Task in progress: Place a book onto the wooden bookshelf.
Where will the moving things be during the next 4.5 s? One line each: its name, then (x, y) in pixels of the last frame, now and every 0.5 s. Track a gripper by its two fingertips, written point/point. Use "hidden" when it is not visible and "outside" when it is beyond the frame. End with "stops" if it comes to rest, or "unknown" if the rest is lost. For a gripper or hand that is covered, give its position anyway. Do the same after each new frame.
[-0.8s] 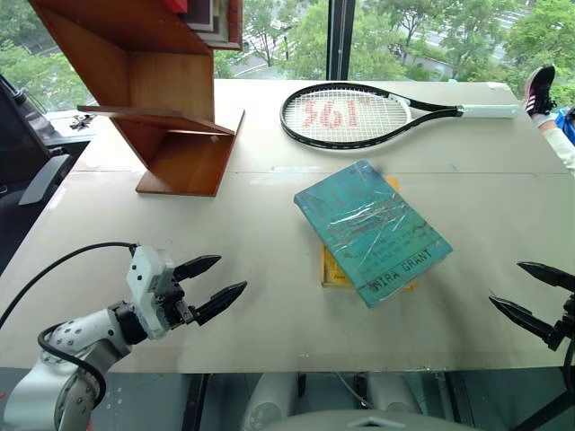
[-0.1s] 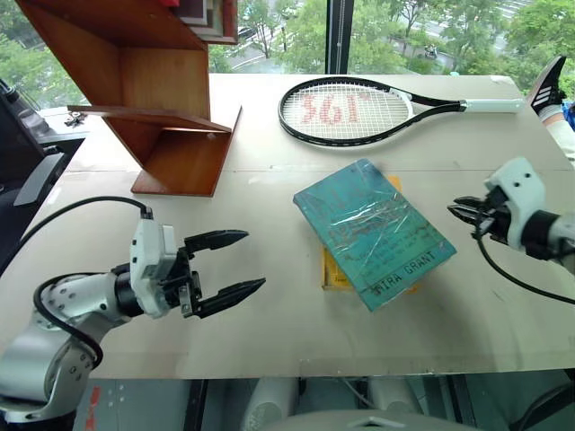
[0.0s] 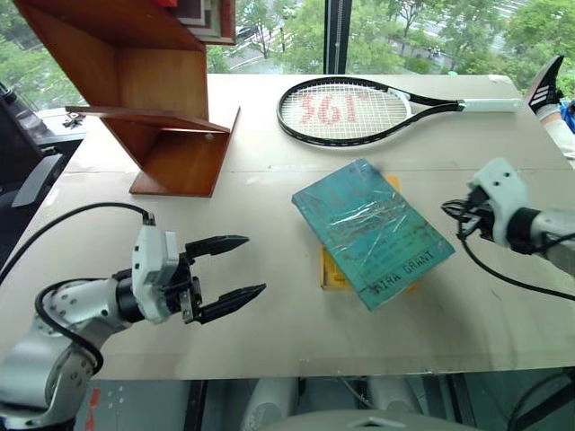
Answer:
teal plastic-wrapped book: (372, 231) (353, 235) (346, 237) (346, 237) (329, 235) (294, 101) (201, 37) (153, 63) (160, 82) (168, 101)
left gripper: (249, 239)/(266, 286) (240, 245)/(262, 271) (256, 253)/(271, 249) (297, 251)/(308, 232) (301, 245)/(311, 227) (263, 110)/(268, 92) (187, 42)/(190, 20) (155, 52)/(163, 46) (165, 46)/(180, 71) (176, 41)/(198, 96)
right gripper: (444, 204)/(441, 208) (426, 218)/(418, 229) (440, 226)/(427, 263) (449, 232)/(431, 286) (440, 225)/(421, 281) (413, 201)/(397, 258) (397, 160)/(377, 219) (399, 137)/(374, 198) (401, 131)/(376, 194) (404, 124)/(379, 189)

